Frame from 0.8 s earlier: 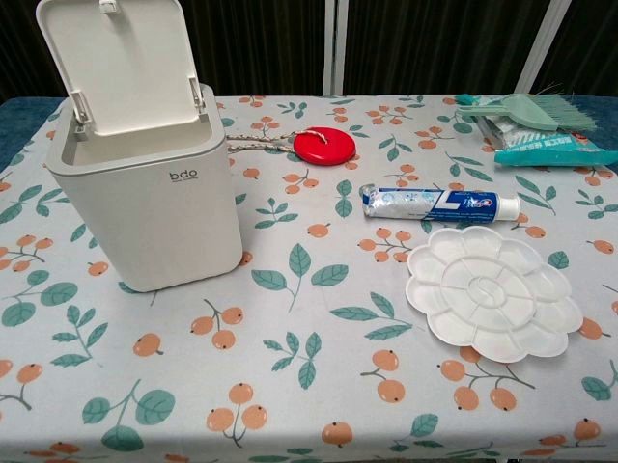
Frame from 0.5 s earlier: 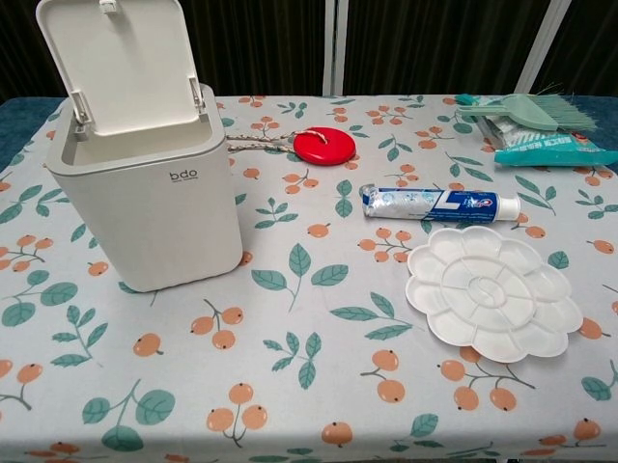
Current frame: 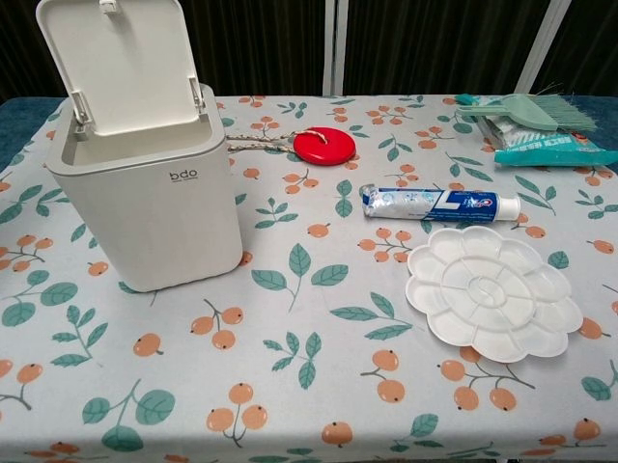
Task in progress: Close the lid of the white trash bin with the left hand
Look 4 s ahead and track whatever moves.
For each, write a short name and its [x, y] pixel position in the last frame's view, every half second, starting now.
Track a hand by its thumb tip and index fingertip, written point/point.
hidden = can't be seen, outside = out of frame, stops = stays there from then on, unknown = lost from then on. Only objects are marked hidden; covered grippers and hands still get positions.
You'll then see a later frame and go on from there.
white trash bin lid: [124, 60] [124, 60] [122, 61] [121, 72] [129, 97] [137, 121] [141, 128] stops
left robot hand: outside outside outside [78, 41]/[135, 56] [89, 100]/[139, 87] [90, 168]/[133, 121] [95, 200]/[137, 134] [85, 168]/[123, 99] outside

